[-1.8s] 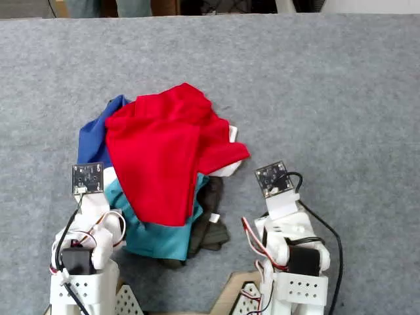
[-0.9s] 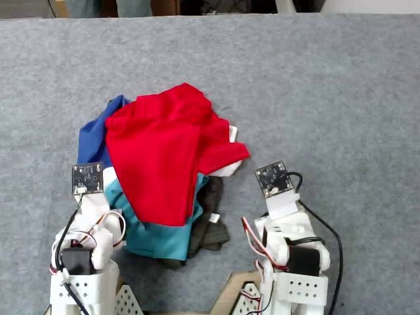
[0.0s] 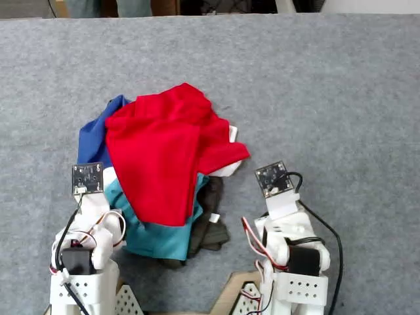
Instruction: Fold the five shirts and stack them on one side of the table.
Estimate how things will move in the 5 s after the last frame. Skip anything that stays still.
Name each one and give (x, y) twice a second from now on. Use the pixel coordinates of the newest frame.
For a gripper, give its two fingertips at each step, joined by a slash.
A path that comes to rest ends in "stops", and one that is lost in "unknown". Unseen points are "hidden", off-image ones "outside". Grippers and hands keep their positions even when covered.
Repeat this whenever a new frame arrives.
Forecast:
red shirt: (167, 150) (167, 150) (167, 150) (167, 150) (167, 150) (167, 150) (167, 150) (167, 150) (169, 144) (204, 125) (240, 105)
teal shirt: (157, 200) (157, 200) (157, 200) (157, 200) (157, 200) (157, 200) (157, 200) (157, 200) (157, 199) (159, 193) (160, 187)
left gripper: (91, 211)/(96, 211) (91, 211)/(96, 211) (91, 211)/(96, 211) (91, 211)/(96, 211) (91, 211)/(96, 211) (91, 211)/(96, 211) (91, 211)/(96, 211) (91, 211)/(96, 211) (91, 211)/(96, 211) (102, 182)/(123, 182) (113, 153)/(151, 153)
right gripper: (270, 211)/(276, 209) (270, 211)/(276, 209) (270, 211)/(276, 209) (267, 211)/(272, 209) (263, 210)/(269, 208) (256, 202)/(263, 199) (234, 164)/(250, 155) (200, 127)/(226, 118) (178, 135)/(184, 131) (234, 99)/(240, 97) (290, 64)/(296, 63)

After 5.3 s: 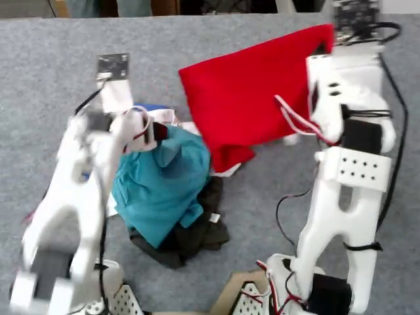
red shirt: (261, 94) (279, 94) (277, 97) (276, 99) (275, 100) (275, 100) (275, 100) (269, 102) (266, 106) (276, 119) (289, 133)
teal shirt: (161, 183) (163, 177) (63, 154) (81, 159) (89, 164) (56, 169) (23, 175) (7, 178) (5, 179) hidden hidden
dark olive shirt: (182, 222) (182, 222) (143, 189) (143, 189) (135, 186) (97, 168) (59, 151) (43, 145) (44, 147) (38, 145) (29, 141)
blue shirt: (118, 138) (120, 139) hidden hidden (5, 207) (18, 201) (31, 195) (35, 192) hidden hidden (3, 181)
white printed shirt: (173, 156) (176, 154) (73, 123) (52, 139) (32, 153) (24, 163) (15, 173) (11, 183) (7, 183) hidden hidden
left gripper: (119, 136)/(167, 136) (126, 136)/(166, 134) (20, 128)/(28, 125) (65, 140)/(94, 136) (102, 149)/(147, 144) outside outside outside (8, 127)/(43, 115) (4, 125)/(34, 111) (3, 120)/(29, 104)
right gripper: (323, 43)/(329, 42) (333, 38)/(339, 37) (326, 43)/(333, 43) (325, 49)/(332, 48) (325, 54)/(331, 53) (325, 55)/(331, 53) (325, 55)/(331, 54) (302, 63)/(309, 62) (298, 80)/(311, 80) (333, 118)/(345, 120) (364, 152)/(372, 156)

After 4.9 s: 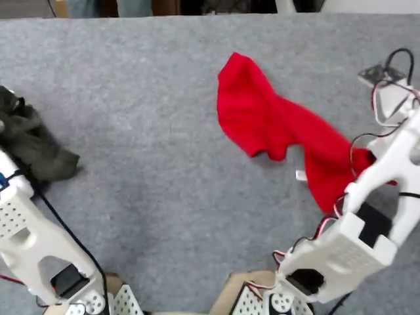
red shirt: (290, 134) (285, 129) (268, 119) (267, 113) (213, 94) (191, 105) (234, 142) (261, 152) (264, 161) (262, 171) (252, 174)
blue shirt: (3, 181) hidden (17, 185) stops
left gripper: (0, 123)/(22, 106) (14, 108)/(54, 94) (26, 131)/(66, 120) (27, 135)/(67, 126) (19, 142)/(58, 131) (13, 147)/(51, 134) (58, 129)/(101, 124) (172, 145)/(204, 154) (211, 157)/(237, 168) (226, 167)/(249, 176) (209, 182)/(221, 187)
right gripper: (369, 156)/(375, 160) (345, 135)/(358, 141) (254, 113)/(277, 117) (257, 96)/(268, 97) (208, 60)/(214, 58) (183, 71)/(190, 68) (251, 115)/(258, 114) (293, 141)/(300, 143) (309, 162)/(326, 163) (320, 183)/(351, 182) (320, 149)/(350, 148)

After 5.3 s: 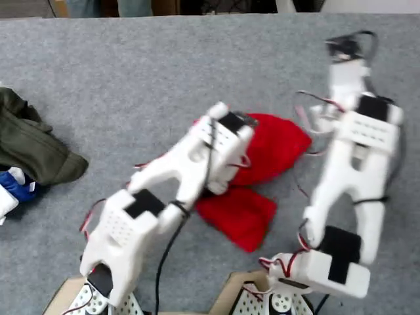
red shirt: (246, 175) (198, 179) (185, 183) (185, 187) (182, 191) (180, 194) (180, 194) (180, 194) (180, 194) (180, 192) (193, 162)
left gripper: (199, 190)/(205, 193) (127, 176)/(133, 178) (79, 180)/(86, 182) (69, 184)/(76, 187) (71, 196)/(77, 199) (72, 205)/(77, 208) (71, 204)/(77, 207) (71, 204)/(77, 207) (71, 204)/(77, 207) (64, 194)/(78, 198) (61, 157)/(99, 153)
right gripper: (320, 128)/(349, 128) (246, 137)/(273, 135) (259, 161)/(285, 159) (281, 168)/(305, 167) (242, 141)/(265, 138) (207, 126)/(230, 121) (207, 119)/(229, 115) (200, 135)/(219, 129) (201, 135)/(213, 131) (202, 133)/(209, 131) (236, 67)/(243, 65)

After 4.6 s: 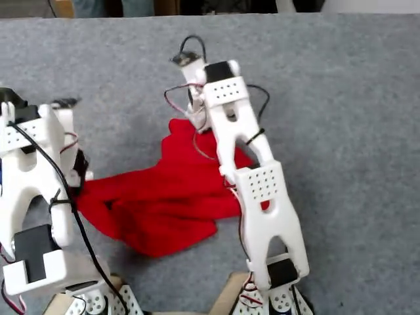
red shirt: (180, 191) (197, 155) (231, 131) (242, 164) (240, 172) (234, 177) (225, 184) (194, 200) stops
left gripper: (60, 189)/(78, 193) (62, 150)/(104, 143) (78, 148)/(120, 146) (148, 167)/(181, 176) (158, 188)/(184, 198) (151, 203)/(161, 207) (113, 214)/(120, 217) (86, 230)/(101, 234) (87, 194)/(122, 196) (114, 153)/(155, 150) (118, 155)/(154, 155)
right gripper: (202, 132)/(209, 129) (245, 51)/(252, 49) (314, 48)/(321, 48) (351, 143)/(357, 146) (352, 172)/(357, 176) (358, 171)/(364, 175) (382, 137)/(392, 142) (372, 147)/(397, 158) (341, 180)/(364, 187) (334, 184)/(358, 190) (334, 184)/(358, 191)

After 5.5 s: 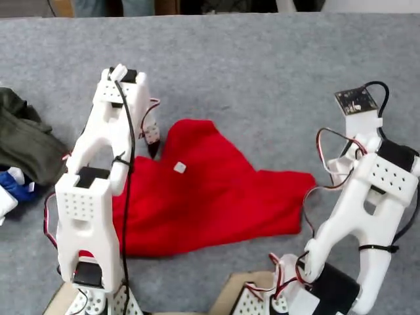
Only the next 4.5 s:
red shirt: (194, 200) (194, 200) (194, 200) (189, 195) (185, 190) (185, 190) (186, 191) (186, 192) (187, 193) (190, 195)
left gripper: (121, 157)/(154, 159) (131, 163)/(157, 160) (136, 165)/(144, 163) (115, 155)/(123, 153) (94, 145)/(102, 143) (90, 147)/(98, 144) (95, 152)/(105, 150) (97, 153)/(107, 152) stops
right gripper: (334, 184)/(358, 191) (334, 184)/(358, 191) (334, 184)/(358, 191) (308, 179)/(330, 183) (282, 174)/(301, 175) (280, 190)/(297, 190) (306, 211)/(320, 214) (292, 198)/(305, 200) (272, 184)/(285, 185) (289, 198)/(299, 199)

